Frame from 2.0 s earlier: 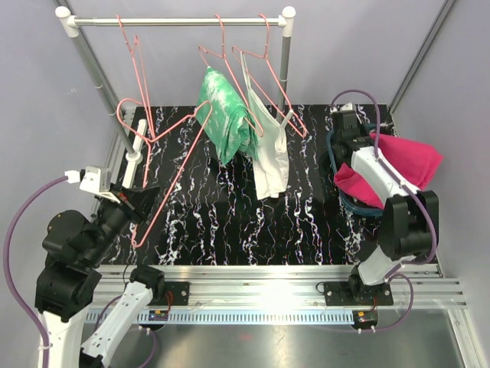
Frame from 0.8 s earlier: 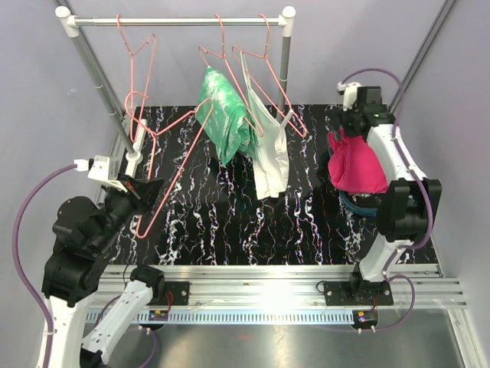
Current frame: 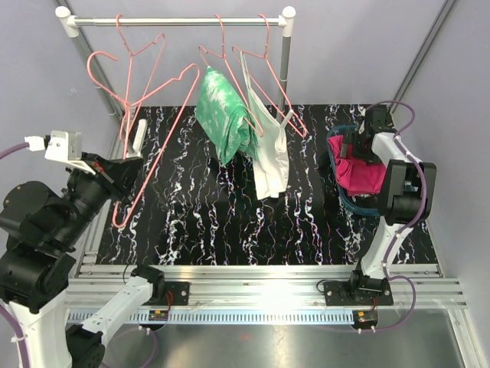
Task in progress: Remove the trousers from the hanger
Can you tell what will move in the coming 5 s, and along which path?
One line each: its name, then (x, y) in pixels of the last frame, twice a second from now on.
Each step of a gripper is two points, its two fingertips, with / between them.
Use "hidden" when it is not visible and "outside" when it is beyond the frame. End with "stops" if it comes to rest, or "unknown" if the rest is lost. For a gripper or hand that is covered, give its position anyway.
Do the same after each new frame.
pink hanger: (143, 128) (153, 114) (158, 93) (159, 74) (154, 80) stops
robot's left gripper: (143, 159)/(143, 159) (154, 142)/(154, 142) (157, 117)/(157, 117) (156, 91)/(156, 91) (153, 105)/(154, 105) (146, 109)/(167, 106) (192, 110)/(213, 110) (226, 102)/(256, 99) (226, 93)/(243, 92) (224, 97)/(224, 97) (222, 98)/(222, 98)
robot's right gripper: (344, 158)/(368, 162) (364, 119)/(393, 128) (335, 162)/(356, 167) (325, 188)/(342, 187) (326, 189)/(344, 192) (331, 192)/(353, 196) (332, 196)/(353, 200) (331, 201)/(351, 204) stops

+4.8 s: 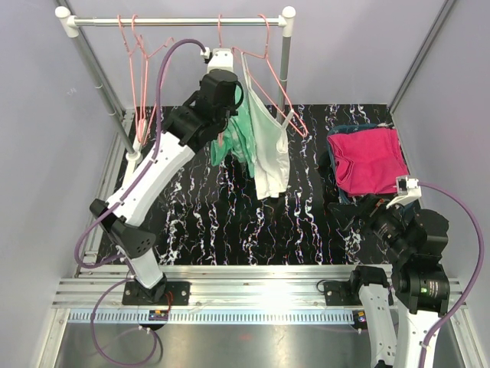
green tie-dye trousers: (234, 123) (227, 121) (215, 108) (198, 145) (193, 175) (189, 183) (185, 183) (188, 178) (191, 174) (184, 170) (186, 168)
pink hanger: (225, 80) (218, 77) (199, 74) (174, 108) (174, 140) (172, 150) (169, 150) (168, 150) stops
robot's left gripper: (222, 98)/(222, 98) (217, 95)/(217, 95) (200, 88)/(200, 88) (183, 124)/(183, 124) (185, 159)/(185, 159) (185, 167)/(185, 167) (187, 167)/(187, 167) (190, 167)/(190, 167) (185, 166)/(185, 166) stops
robot's right gripper: (330, 205)/(351, 206) (330, 205)/(351, 206) (321, 198)/(338, 192) (306, 165)/(322, 153) (235, 194)/(255, 171) (194, 205)/(216, 179) (184, 214)/(204, 187) (184, 202)/(204, 175) (188, 211)/(204, 181) (182, 203)/(200, 174) (179, 192)/(199, 165)

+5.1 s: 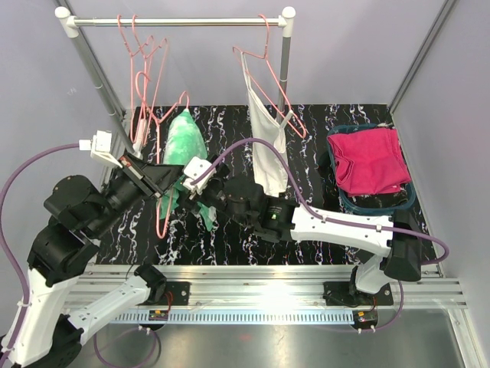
green tie-dye trousers: (187, 168) (190, 167) (202, 154) (207, 134) (218, 129) (230, 144) (237, 127) (271, 107) (310, 90) (391, 96) (437, 171)
pink hanger: (165, 149) (166, 149) (164, 153) (164, 151) (165, 149) (168, 146) (174, 144) (180, 160) (183, 164) (182, 161) (189, 163)
robot's left gripper: (186, 167)/(186, 167) (187, 168)/(187, 168) (175, 175)/(175, 175) (177, 184)/(177, 184) (179, 180)/(179, 180) (176, 173)/(176, 173) (186, 170)/(186, 170) (183, 184)/(183, 184) stops
robot's right gripper: (179, 189)/(197, 163) (188, 173)/(188, 173) (202, 158)/(202, 158) (219, 122)/(219, 122) (241, 108)/(241, 107) (248, 142)/(248, 142) (260, 119)/(260, 118) (290, 84)/(291, 84) (339, 56)/(339, 56) (403, 67)/(404, 67) (465, 139)/(465, 140)

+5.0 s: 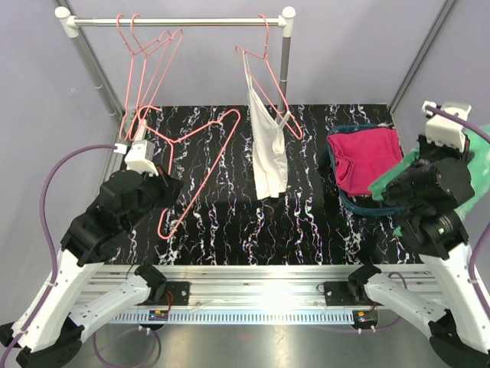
green tie-dye trousers: (440, 176) (404, 178) (391, 165) (382, 159) (372, 163) (368, 167) (368, 168) (370, 167) (371, 165) stops
pink hanger: (189, 163) (193, 161) (191, 159) (187, 155) (181, 149) (177, 135) (173, 116) (178, 99) (185, 79) (186, 73) (187, 78)
robot's left gripper: (183, 182)/(183, 182) (187, 183)/(187, 183) (184, 181)/(184, 181) (181, 176)/(181, 176) (174, 171)/(174, 171) (168, 152)/(168, 152) (165, 137)/(165, 137) (171, 122)/(171, 122) (172, 89)/(172, 89) (177, 92)/(177, 92) (179, 98)/(179, 98)
robot's right gripper: (469, 150)/(469, 150) (413, 150)/(414, 150) (376, 138)/(376, 138) (358, 136)/(358, 136) (341, 137)/(357, 135) (360, 139)/(385, 149) (354, 154)/(377, 165) (363, 124)/(390, 136) (336, 165)/(358, 170) (327, 185)/(346, 186) (327, 188)/(346, 189)

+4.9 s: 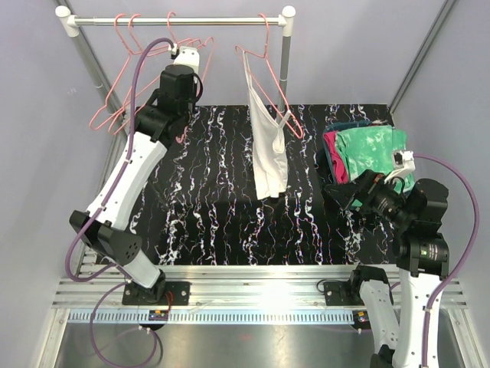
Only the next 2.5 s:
robot's left gripper: (180, 96)/(180, 96) (162, 108)/(185, 109) (112, 146)/(148, 138) (93, 210)/(128, 203) (94, 220)/(128, 213) (100, 218)/(134, 212)
robot's right gripper: (327, 187)/(345, 188) (327, 187)/(348, 188) (351, 180)/(383, 178) (372, 201)/(408, 202) (368, 210)/(402, 213) (361, 204)/(394, 206)

